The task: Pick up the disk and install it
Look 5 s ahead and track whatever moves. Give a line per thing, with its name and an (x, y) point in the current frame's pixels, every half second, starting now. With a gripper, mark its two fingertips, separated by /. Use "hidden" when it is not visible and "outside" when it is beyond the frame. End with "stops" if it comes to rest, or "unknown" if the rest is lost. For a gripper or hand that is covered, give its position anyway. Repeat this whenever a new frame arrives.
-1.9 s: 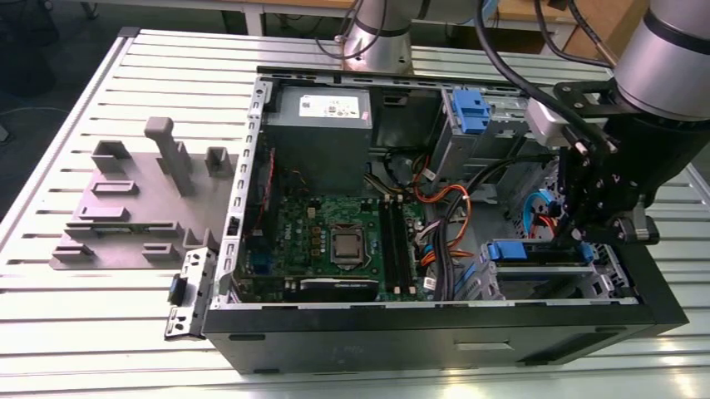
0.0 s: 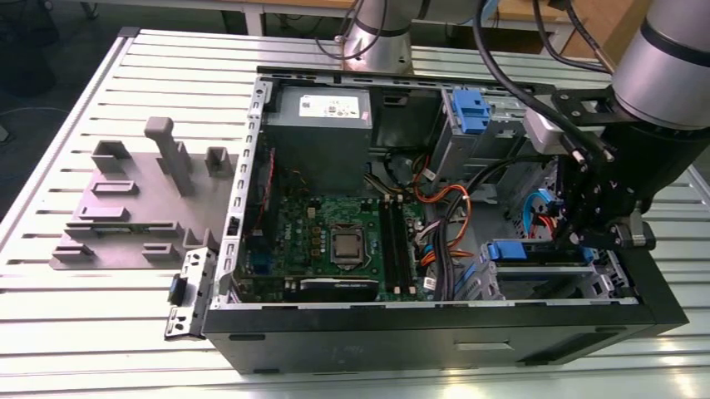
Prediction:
gripper: (563, 242)/(565, 247) (563, 241)/(566, 246) (569, 230)/(575, 242) (571, 230)/(576, 239) (574, 234)/(574, 234) (573, 234)/(574, 234) (572, 234)/(573, 234) (570, 234)/(571, 234) stops

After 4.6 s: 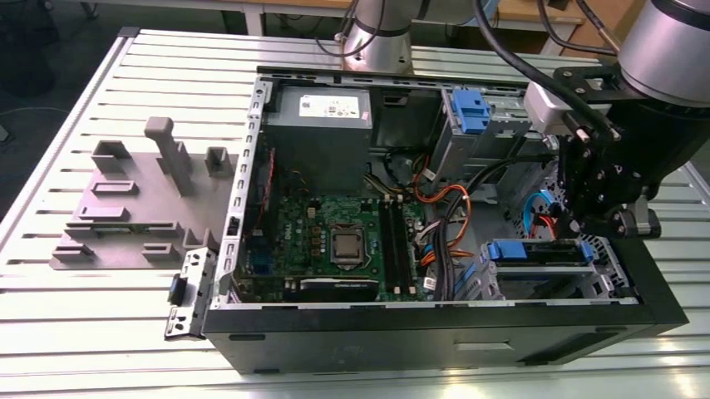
gripper: (565, 234)/(565, 234) (567, 231)/(567, 232) (561, 230)/(561, 230) (560, 228)/(560, 228) (558, 223)/(559, 223) (560, 217)/(560, 217) (562, 210)/(563, 210) (561, 208)/(562, 208) stops

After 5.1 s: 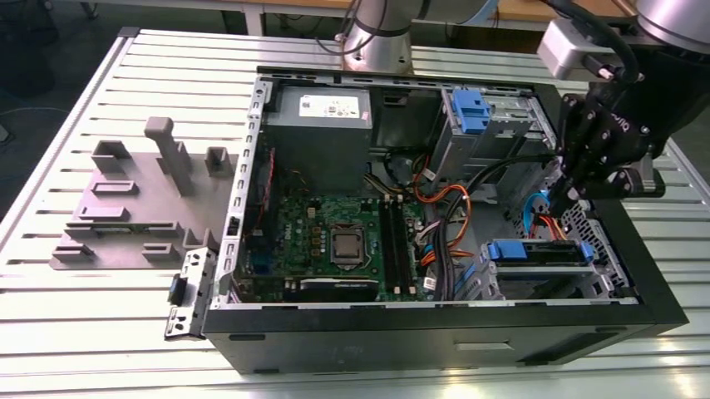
gripper: (558, 202)/(560, 205) (556, 202)/(559, 208) (554, 202)/(558, 210) (552, 203)/(557, 214) (550, 207)/(555, 218) (551, 211)/(554, 215) (551, 214)/(553, 219) (546, 218)/(548, 222) (544, 217)/(546, 222) (544, 221)/(546, 225) (543, 223)/(545, 228)

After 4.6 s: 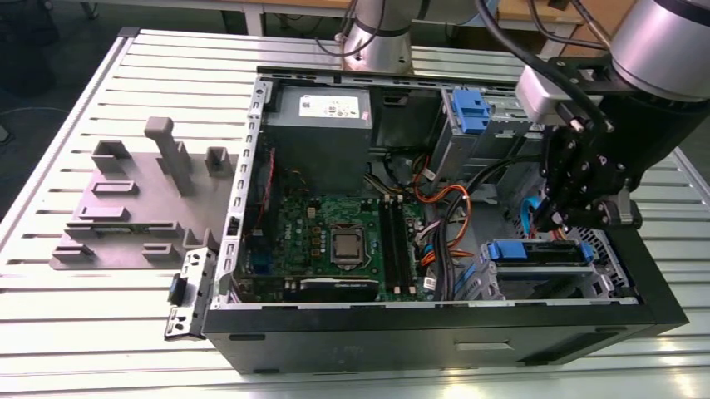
gripper: (544, 221)/(546, 226) (543, 224)/(545, 229) (543, 225)/(545, 230) (546, 228)/(548, 233) (547, 233)/(549, 238) (546, 235)/(549, 241) stops

